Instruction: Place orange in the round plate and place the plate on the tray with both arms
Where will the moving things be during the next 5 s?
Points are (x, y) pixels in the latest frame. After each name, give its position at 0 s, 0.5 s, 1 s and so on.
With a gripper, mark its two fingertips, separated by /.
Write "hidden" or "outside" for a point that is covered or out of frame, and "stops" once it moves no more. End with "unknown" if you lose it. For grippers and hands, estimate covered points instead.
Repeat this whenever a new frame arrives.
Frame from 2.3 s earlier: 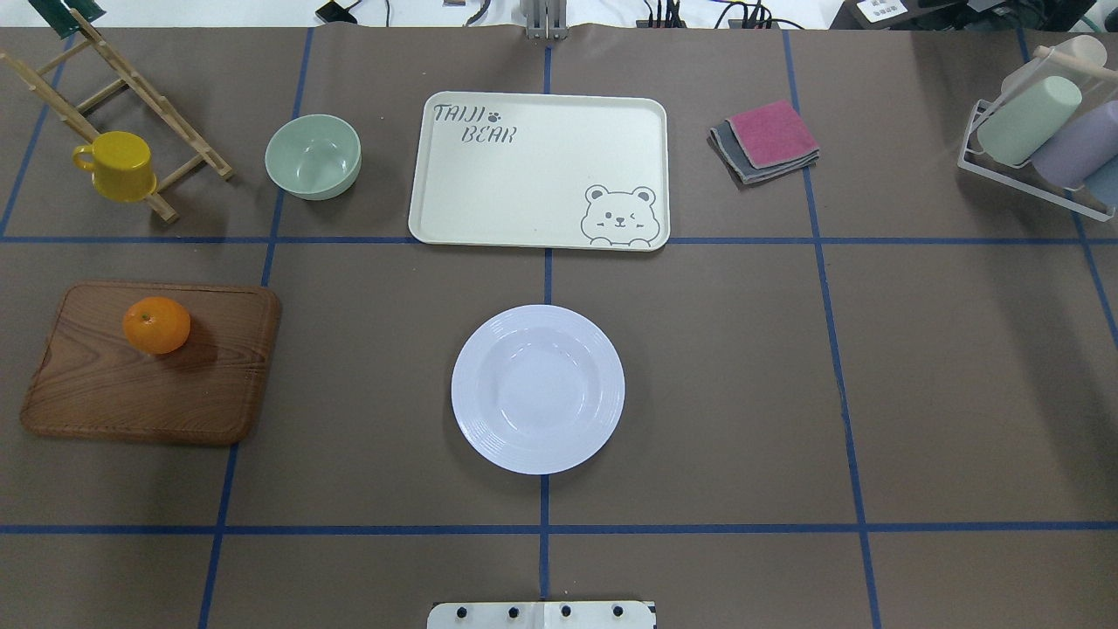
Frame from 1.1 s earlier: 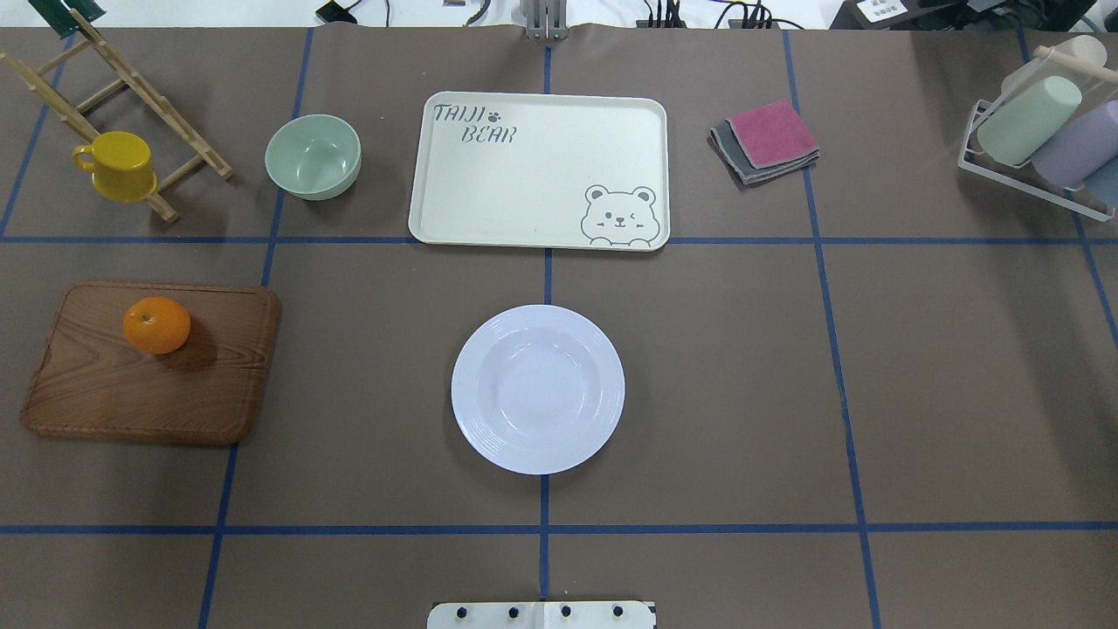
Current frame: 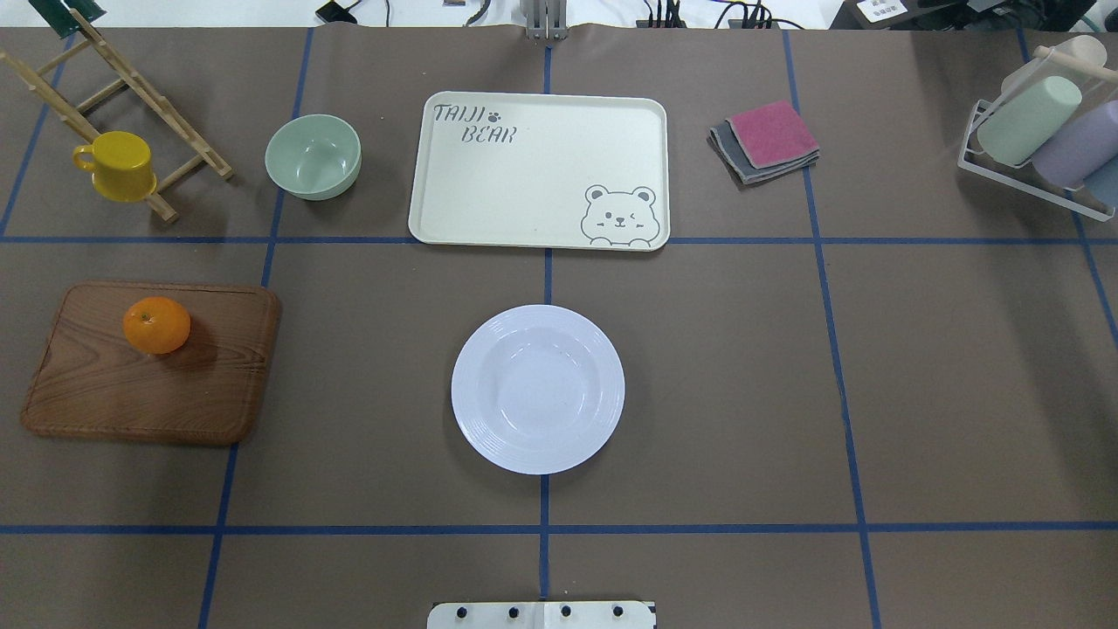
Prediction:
orange: (157, 325) (157, 325) (157, 325) (157, 325) (157, 325) (157, 325) (157, 325) (157, 325) (225, 300) (351, 262) (453, 241)
robot's left gripper: outside outside outside (24, 236)/(82, 261) (85, 281)/(143, 306) (117, 304)/(173, 330) (128, 304)/(184, 331) (133, 312)/(180, 335) (189, 309)/(233, 325) (324, 263)/(375, 266) (444, 231)/(497, 232)
robot's right gripper: outside outside outside outside outside outside outside outside outside (1092, 246)/outside (1045, 254)/(1083, 221)

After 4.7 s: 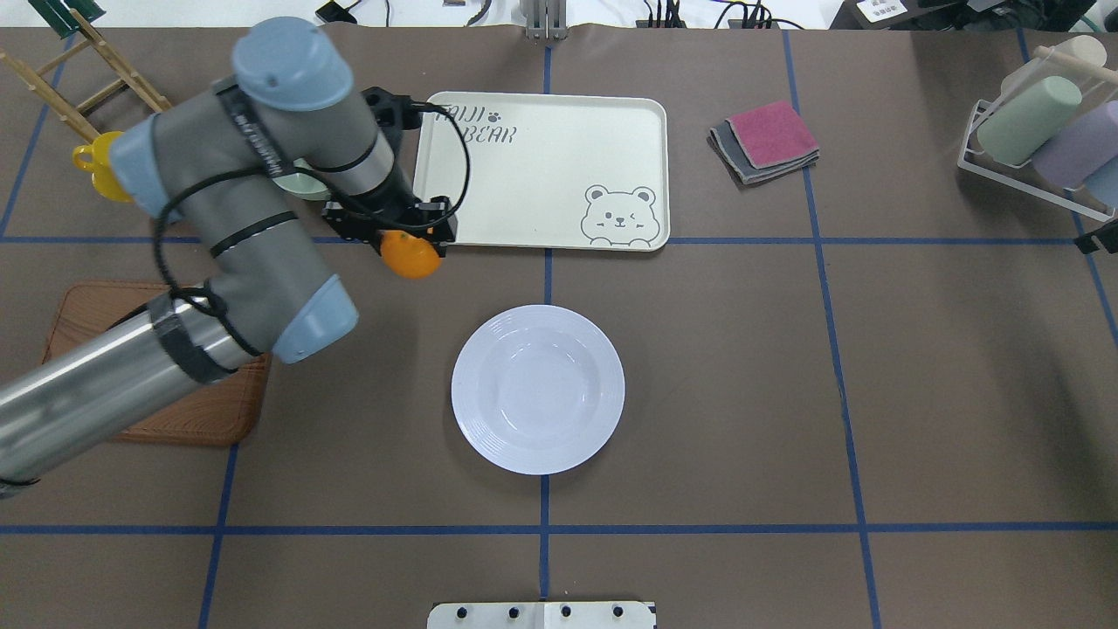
orange: (411, 248) (484, 236) (533, 321) (535, 368) (538, 390) stops
robot's left gripper: (385, 250)/(437, 252) (462, 231)/(516, 230) (506, 320)/(561, 318) (511, 370)/(565, 371) (507, 389)/(573, 391) (476, 361)/(545, 365) (292, 285)/(359, 302) (94, 204)/(154, 236) (15, 168)/(73, 204) stops
robot's right gripper: (1069, 250)/(1111, 219) (1030, 258)/(1067, 225) (1011, 264)/(1048, 231) (1001, 269)/(1037, 235) (997, 272)/(1033, 238) (958, 260)/(999, 234) (811, 248)/(864, 243) (654, 302)/(704, 320) (583, 362)/(623, 394) (594, 367)/(618, 406) (611, 378)/(631, 416)

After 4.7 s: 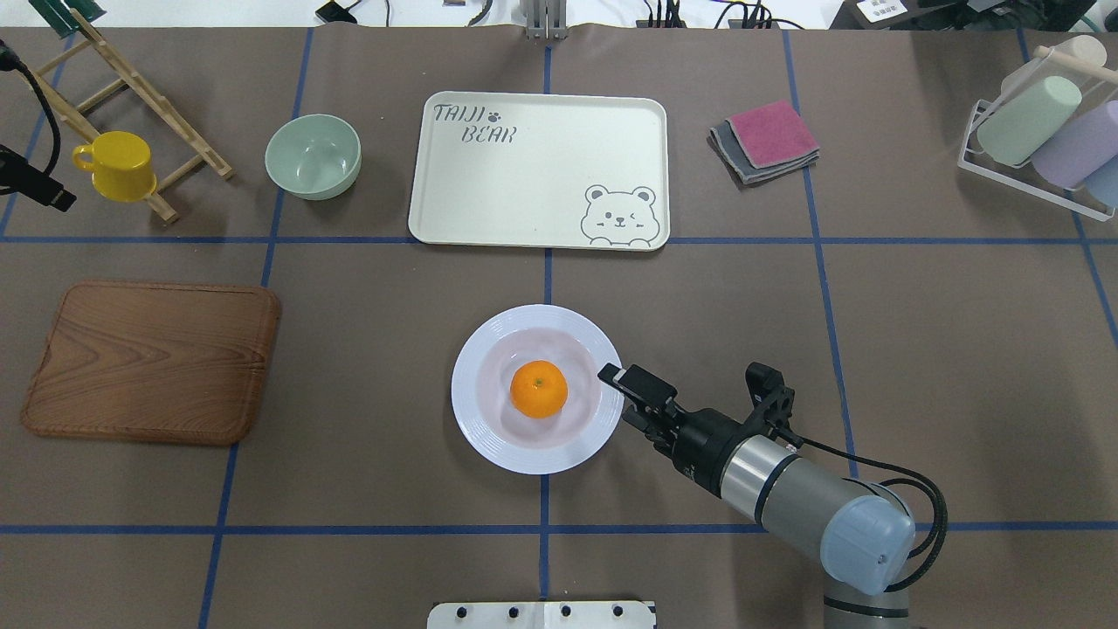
orange: (538, 390) (538, 390) (537, 389) (536, 384) (531, 355) (531, 301) (543, 205) (548, 142) stops
white round plate: (538, 388) (538, 388) (537, 388) (536, 387) (533, 381) (532, 325) (541, 227) (543, 159) (543, 161) stops
robot's left gripper: (9, 168)/(67, 203) (11, 167)/(69, 202) (14, 170)/(71, 204) (15, 169)/(72, 204) (16, 169)/(74, 203) (17, 169)/(74, 203) (17, 169)/(74, 203) (19, 167)/(75, 201) (14, 163)/(72, 198) outside/(56, 194) outside
robot's right gripper: (600, 370)/(620, 409) (612, 382)/(632, 418) (593, 382)/(611, 414) (591, 390)/(601, 412) (595, 400)/(596, 402) (594, 359)/(595, 361) (603, 253)/(603, 255) (586, 188)/(586, 190) (581, 196)/(581, 199) stops

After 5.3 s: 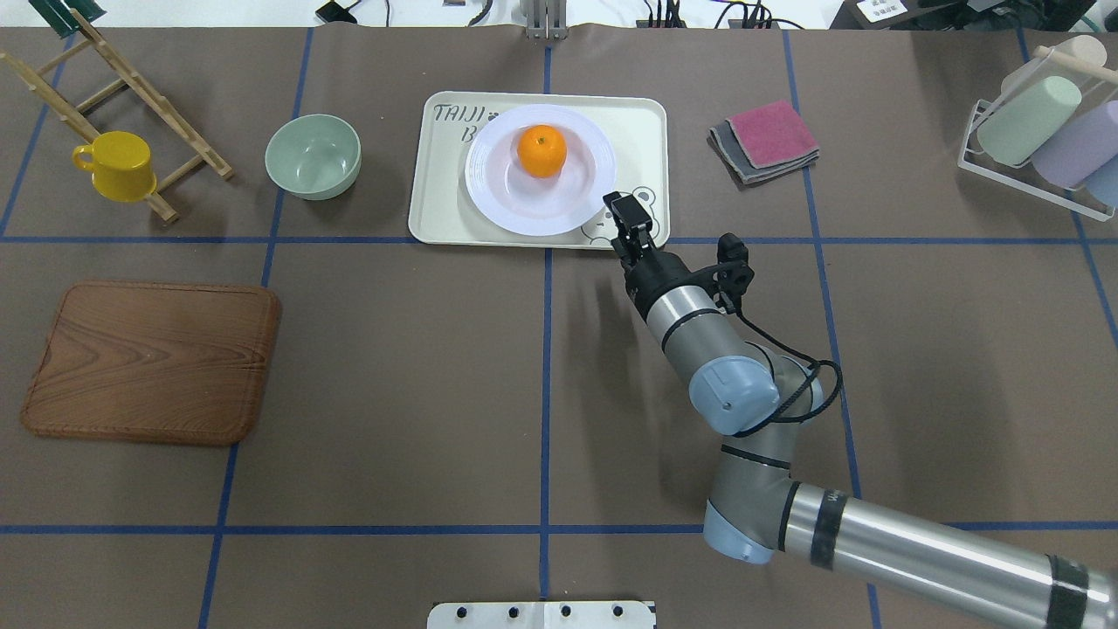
robot's right gripper: (604, 195)/(609, 230) (663, 232)/(685, 274) (800, 222)/(840, 234) (981, 220)/(1025, 200) (1116, 258)/outside outside outside outside outside outside outside

